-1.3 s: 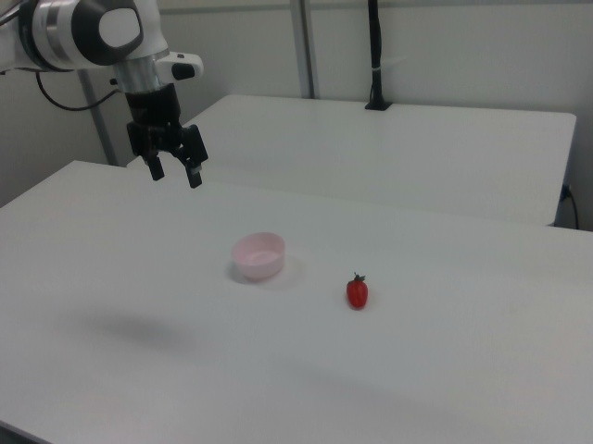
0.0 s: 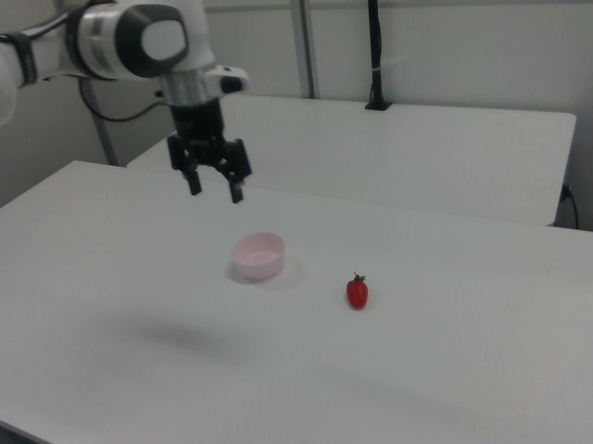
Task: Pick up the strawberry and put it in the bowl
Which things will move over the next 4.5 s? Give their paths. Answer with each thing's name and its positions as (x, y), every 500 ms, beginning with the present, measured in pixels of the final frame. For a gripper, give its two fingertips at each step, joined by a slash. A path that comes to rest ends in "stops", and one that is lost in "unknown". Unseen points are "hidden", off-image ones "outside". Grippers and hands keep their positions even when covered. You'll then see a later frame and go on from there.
red strawberry: (357, 292) (357, 292) (352, 288) (340, 277) (328, 266) (313, 259) (292, 258) (271, 257) (259, 257) (257, 258)
gripper: (236, 200)/(199, 194) (322, 234)/(278, 230) (364, 269)/(322, 266) (372, 300)/(341, 297) (369, 296)/(350, 294) (306, 253)/(288, 251) (270, 247)/(253, 244) (260, 228)/(225, 223) (219, 182)/(181, 178) unknown

